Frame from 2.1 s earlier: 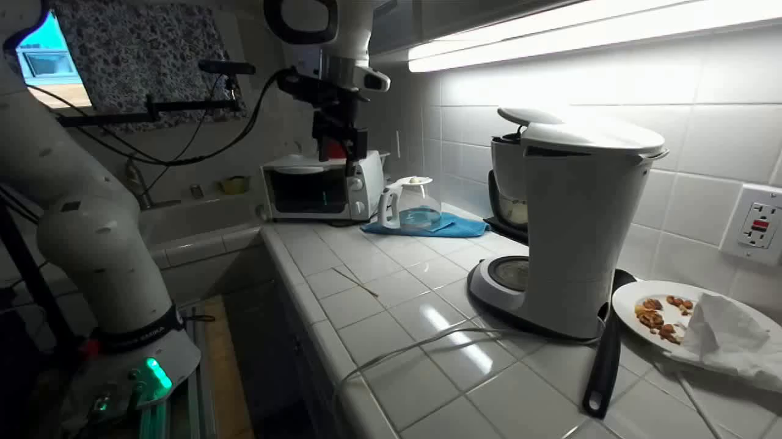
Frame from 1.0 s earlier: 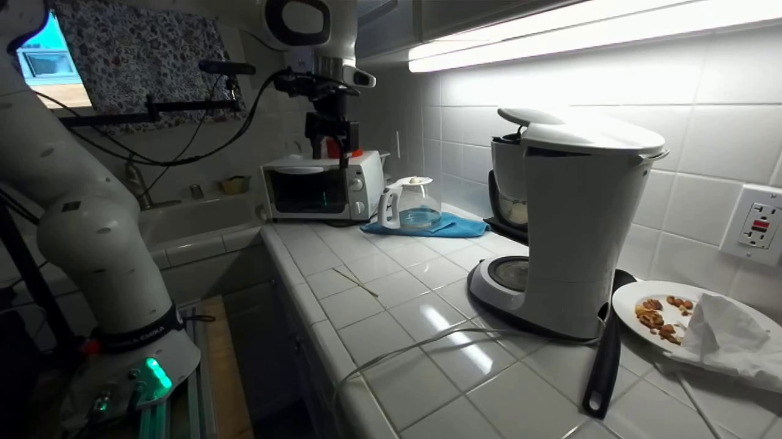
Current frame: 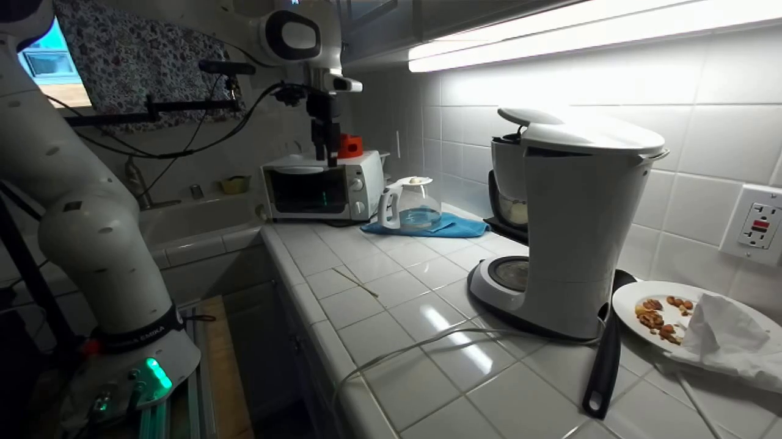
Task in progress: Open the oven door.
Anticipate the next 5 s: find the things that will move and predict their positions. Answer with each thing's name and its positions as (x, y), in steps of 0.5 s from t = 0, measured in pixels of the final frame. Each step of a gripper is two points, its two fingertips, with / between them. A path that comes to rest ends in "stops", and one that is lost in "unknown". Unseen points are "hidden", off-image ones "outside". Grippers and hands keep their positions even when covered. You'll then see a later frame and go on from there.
gripper: (333, 167)/(322, 161) (330, 166)/(320, 159) (326, 175)/(321, 167) (319, 178)/(316, 171) (313, 175)/(312, 168) (318, 178)/(318, 169) stops

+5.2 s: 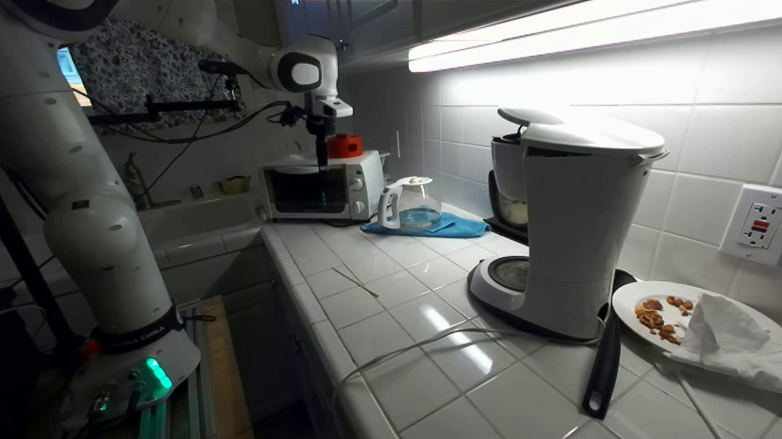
glass toaster oven door: (307, 191) (307, 191) (306, 192) (305, 193) (304, 194) (303, 195) (301, 198) (299, 200) stops
gripper: (324, 177)/(324, 167) (320, 177)/(322, 167) (318, 177)/(321, 168) (317, 178)/(320, 170) (312, 183)/(315, 177) (307, 188)/(311, 183) (303, 193)/(306, 189) (300, 198)/(303, 195) (297, 203)/(301, 201) (296, 205)/(299, 203) (293, 208)/(296, 207)

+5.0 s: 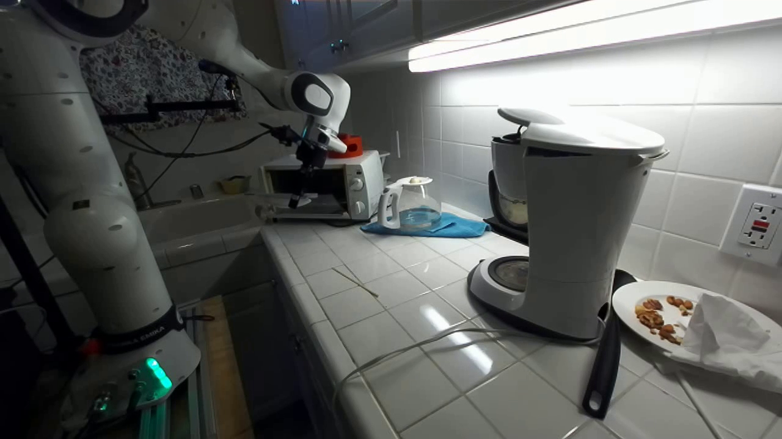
glass toaster oven door: (298, 206) (298, 216) (298, 225) stops
gripper: (293, 208)/(296, 207) (291, 211)/(294, 211) (286, 216)/(290, 216) (284, 213)/(291, 214) (290, 207)/(297, 209) (308, 193)/(311, 190) (316, 180)/(315, 175) (316, 171)/(310, 166) (310, 167)/(304, 162) (305, 166)/(299, 162) (303, 166)/(298, 161)

